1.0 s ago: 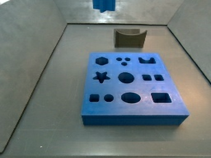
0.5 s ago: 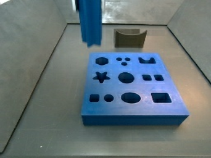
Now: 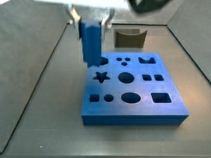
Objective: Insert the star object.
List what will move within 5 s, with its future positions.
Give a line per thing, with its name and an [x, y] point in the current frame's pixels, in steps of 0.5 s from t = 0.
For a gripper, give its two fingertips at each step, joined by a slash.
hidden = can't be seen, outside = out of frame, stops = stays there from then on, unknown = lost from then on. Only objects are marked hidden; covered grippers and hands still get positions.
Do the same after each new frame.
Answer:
blue star peg: [91, 44] [93, 58] [98, 60] [100, 61] [101, 59] [103, 57] [104, 57] [104, 57] [105, 57] [105, 57] [105, 61]
blue shape-hole board: [130, 85] [130, 85] [131, 85] [133, 85] [134, 83] [134, 82] [134, 82] [133, 82] [132, 81] stops
robot gripper: [79, 39]/[103, 41] [82, 54]/[104, 56] [86, 57]/[108, 59] [89, 59]/[111, 59] [90, 57]/[112, 58] [93, 54]/[114, 55] [93, 55]/[114, 55] [93, 56]/[115, 55] [94, 57]/[115, 54] [95, 57]/[116, 54] [95, 61]/[115, 57]

